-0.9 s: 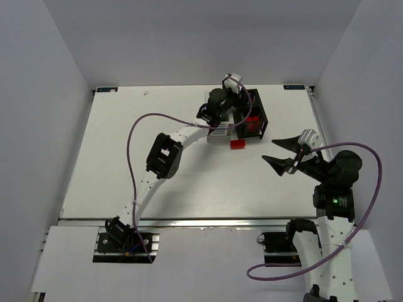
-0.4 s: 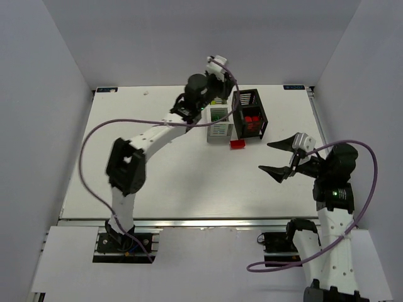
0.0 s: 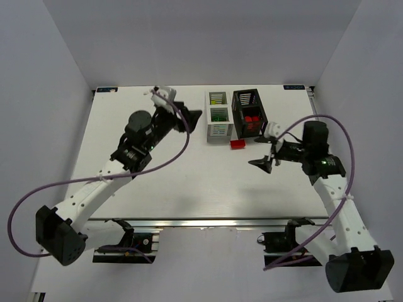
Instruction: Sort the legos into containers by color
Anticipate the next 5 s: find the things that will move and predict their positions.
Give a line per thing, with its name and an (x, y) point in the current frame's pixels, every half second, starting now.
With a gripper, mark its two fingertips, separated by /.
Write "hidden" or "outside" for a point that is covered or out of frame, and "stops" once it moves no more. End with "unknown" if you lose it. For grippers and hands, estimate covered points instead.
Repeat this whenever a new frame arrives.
red lego brick: (237, 144) hidden hidden hidden hidden hidden hidden hidden (237, 129) (243, 123) (251, 116)
robot's left gripper: (185, 103)/(202, 111) (175, 119)/(193, 126) (169, 119)/(188, 126) stops
robot's right gripper: (248, 161)/(253, 141) (223, 162)/(227, 143) (227, 165)/(231, 147) (238, 159)/(234, 140) (237, 157)/(233, 140) (240, 153)/(237, 137) (239, 152)/(236, 138) (240, 158)/(238, 151) (233, 142)/(234, 134) (249, 105)/(255, 100) (245, 107)/(255, 101)

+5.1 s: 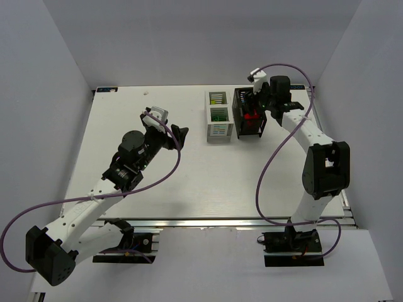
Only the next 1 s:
robot's right gripper: (245, 107)/(256, 100) (249, 109)/(266, 101) (252, 136)/(269, 131)

